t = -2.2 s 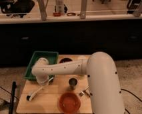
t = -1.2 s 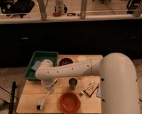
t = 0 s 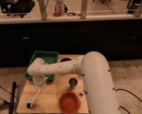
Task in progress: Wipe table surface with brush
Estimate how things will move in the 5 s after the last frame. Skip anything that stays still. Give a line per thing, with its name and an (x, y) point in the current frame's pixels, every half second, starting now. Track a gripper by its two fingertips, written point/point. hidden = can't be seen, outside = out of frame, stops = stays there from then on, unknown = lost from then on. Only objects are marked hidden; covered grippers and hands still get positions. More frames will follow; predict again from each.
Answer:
white dish brush with black bristles: (38, 93) (44, 92) (51, 92) (48, 91) (43, 89) (43, 93) (46, 95) (46, 94) (44, 92) (43, 91) (43, 93)
robot's right gripper: (39, 91)/(39, 90) (43, 94)/(43, 93) (53, 91)/(52, 91) (52, 87)/(51, 86) (44, 88)/(44, 88) (41, 93)/(40, 92) (48, 94)/(47, 93) (51, 91)/(51, 91) (50, 88)/(49, 87) (44, 89)/(43, 88) (44, 92)/(43, 92)

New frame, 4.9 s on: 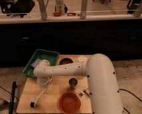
white dish brush with black bristles: (41, 92) (47, 94) (49, 91) (44, 89) (44, 90) (48, 89) (48, 89) stops
robot's right gripper: (42, 92)/(42, 91) (48, 92)/(47, 92) (51, 88)/(50, 88) (44, 87)/(43, 87) (46, 90)/(45, 90) (49, 89)/(49, 88) (50, 87)/(50, 87) stops

